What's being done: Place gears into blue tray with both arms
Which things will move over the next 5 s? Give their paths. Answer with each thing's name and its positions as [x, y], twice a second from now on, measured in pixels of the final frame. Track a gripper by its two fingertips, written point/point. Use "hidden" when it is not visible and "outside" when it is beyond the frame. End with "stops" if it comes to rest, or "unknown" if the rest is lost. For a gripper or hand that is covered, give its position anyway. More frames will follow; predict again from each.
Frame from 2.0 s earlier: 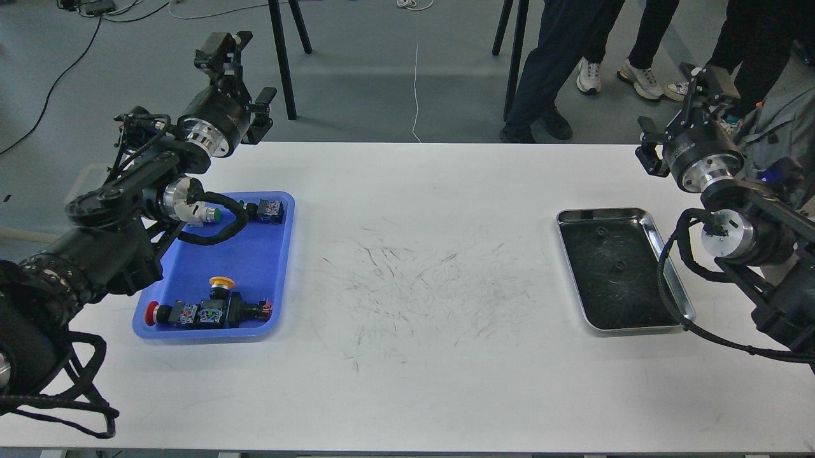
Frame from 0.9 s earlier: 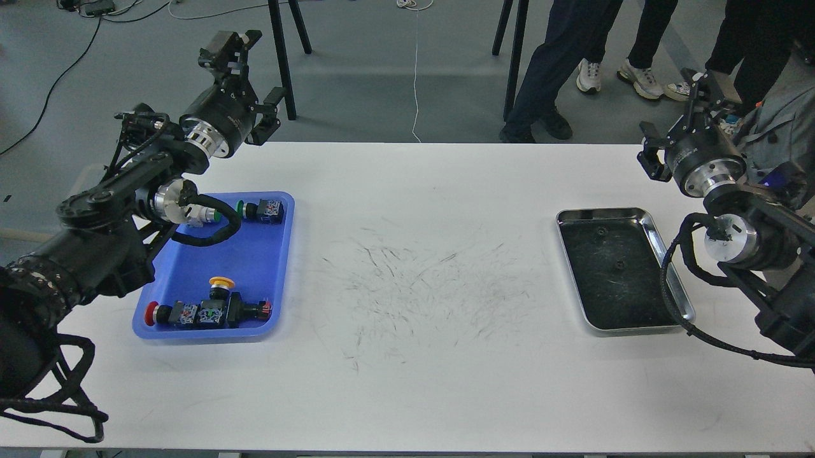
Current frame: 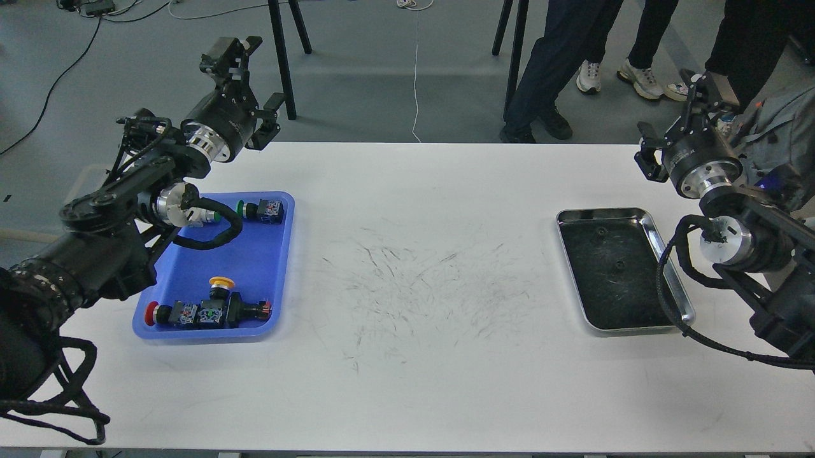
small black gear: [602, 233] [602, 233] [602, 233] [602, 233] [602, 233] [602, 233] [602, 233] [602, 233] [602, 233] [598, 236] [563, 197]
robot's right gripper: [682, 72]/[643, 120] [685, 75]/[646, 124] [684, 110]/[679, 162] [614, 172]/[648, 200] [615, 202]/[661, 210] [603, 218]/[649, 215] [592, 233]/[635, 228] [590, 236]/[625, 231] [591, 233]/[614, 230] [597, 236]/[599, 235] [572, 206]/[573, 206]

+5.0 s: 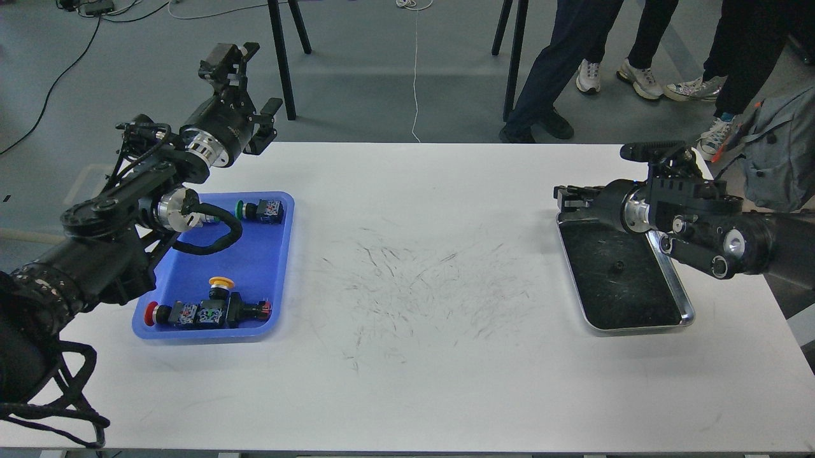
small black gear: [559, 193] [468, 234] [377, 276] [378, 294] [378, 287] stops
robot's left gripper: [252, 48]/[274, 98] [231, 42]/[255, 93] [223, 42]/[247, 93] [218, 41]/[243, 92] [218, 44]/[242, 95] [214, 44]/[239, 95] [221, 51]/[247, 100] [258, 59]/[277, 108] [312, 90]/[314, 136] [340, 150]/[325, 176] [352, 147]/[332, 171]
robot's right gripper: [565, 198]/[566, 198] [429, 173]/[430, 173] [361, 276]/[362, 275] [382, 297]/[382, 297] [372, 298]/[393, 279] [361, 286]/[385, 268] [345, 151]/[378, 159] outside/[534, 35] outside/[633, 40] [689, 28]/[670, 77] [702, 61]/[679, 107]

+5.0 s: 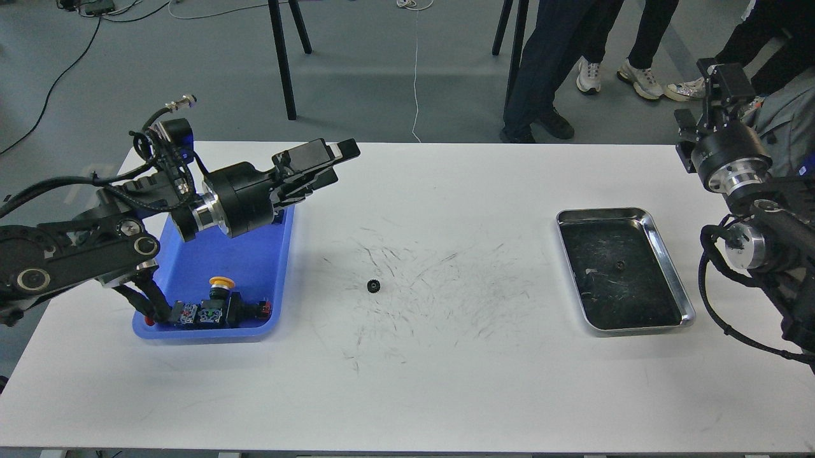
small black gear: [373, 286] hidden hidden hidden hidden [373, 286] [373, 286] [373, 286] [374, 286] [378, 284] [322, 206]
robot's left gripper: [353, 147]/[332, 171] [388, 252]/[359, 238] [415, 282]/[391, 245] [402, 291]/[383, 251] [390, 298]/[371, 260] [382, 304]/[367, 270] [378, 300]/[367, 275] [380, 292]/[372, 275] [376, 294]/[371, 282] [379, 287]/[376, 280] [330, 208]/[326, 202]
robot's right gripper: [702, 61]/[679, 107] [696, 66]/[674, 112] [695, 68]/[674, 113] [695, 69]/[674, 115] [710, 59]/[683, 105] [710, 64]/[683, 109] [709, 69]/[682, 114] [705, 74]/[680, 118] [702, 79]/[677, 124] stops

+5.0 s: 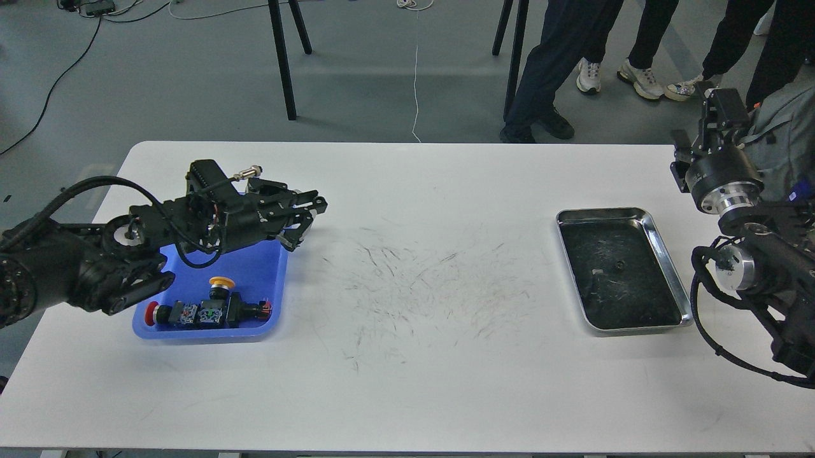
small black gear: [321, 204] [275, 218] [229, 233] [222, 242] [225, 252] stops
robot's left gripper: [327, 207]/[322, 201] [234, 234]/[228, 229] [227, 236]/[221, 231] [228, 237]/[216, 228] [229, 234]/[201, 216] [197, 108]/[164, 124] [201, 38]/[196, 81] [234, 26]/[239, 74] [258, 25]/[270, 75] [301, 53]/[313, 103] [302, 59]/[315, 109]
robot's right gripper: [699, 84]/[675, 128] [696, 80]/[671, 125] [697, 80]/[672, 124] [693, 80]/[669, 125] [686, 85]/[663, 129] [673, 92]/[660, 136] [648, 160]/[666, 193] [611, 219]/[647, 223] [614, 240]/[652, 229] [617, 250]/[654, 232] [624, 271]/[660, 250]

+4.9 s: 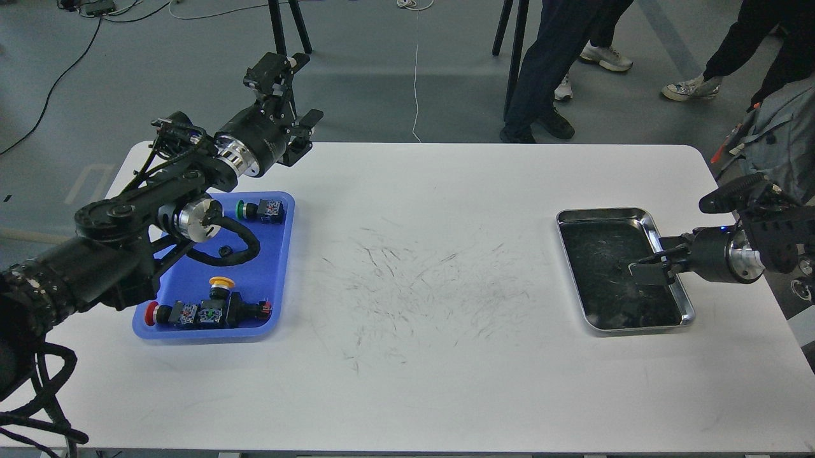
small black gear: [619, 266] [619, 266] [619, 266] [619, 266] [619, 266] [619, 266] [622, 263] [578, 240] [471, 230] [385, 261] [364, 288]
robot's left gripper: [302, 59]/[315, 110] [298, 57]/[312, 108] [293, 51]/[309, 102] [289, 51]/[306, 102] [289, 53]/[305, 104] [284, 47]/[302, 98] [283, 47]/[301, 98] [280, 47]/[298, 98] [261, 52]/[283, 104] [275, 81]/[295, 133] [270, 83]/[290, 134]
robot's right gripper: [623, 268]/[659, 247] [615, 272]/[650, 251] [613, 273]/[644, 254] [614, 274]/[638, 259] [623, 277]/[641, 265] [612, 275]/[629, 263] [624, 269]/[626, 268] [588, 224]/[588, 224] [472, 204]/[473, 204] [383, 268]/[384, 267] [363, 296]/[364, 294]

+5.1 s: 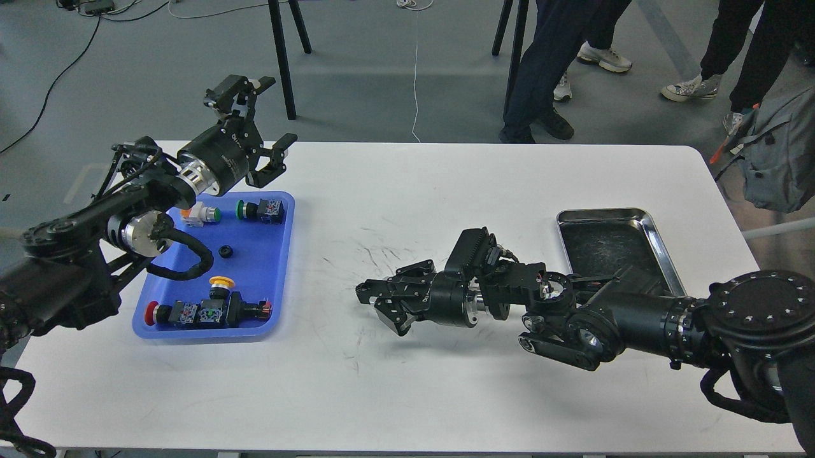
robot's left gripper: [269, 82]/[289, 134] [261, 81]/[282, 133] [242, 74]/[271, 124] [251, 82]/[285, 130] [212, 84]/[246, 131] [253, 93]/[275, 145] [276, 115]/[272, 160] [304, 152]/[289, 189] [357, 270]/[326, 262] [368, 289]/[342, 260] [362, 303]/[344, 272]
robot's right gripper: [362, 299]/[365, 294] [361, 307]/[375, 287] [358, 281]/[376, 260] [411, 126]/[434, 128] [537, 30]/[548, 53] [572, 30]/[578, 58] [619, 36]/[619, 73] [649, 84]/[643, 121] [652, 95]/[645, 131] [655, 102]/[648, 138] [655, 105]/[648, 141]

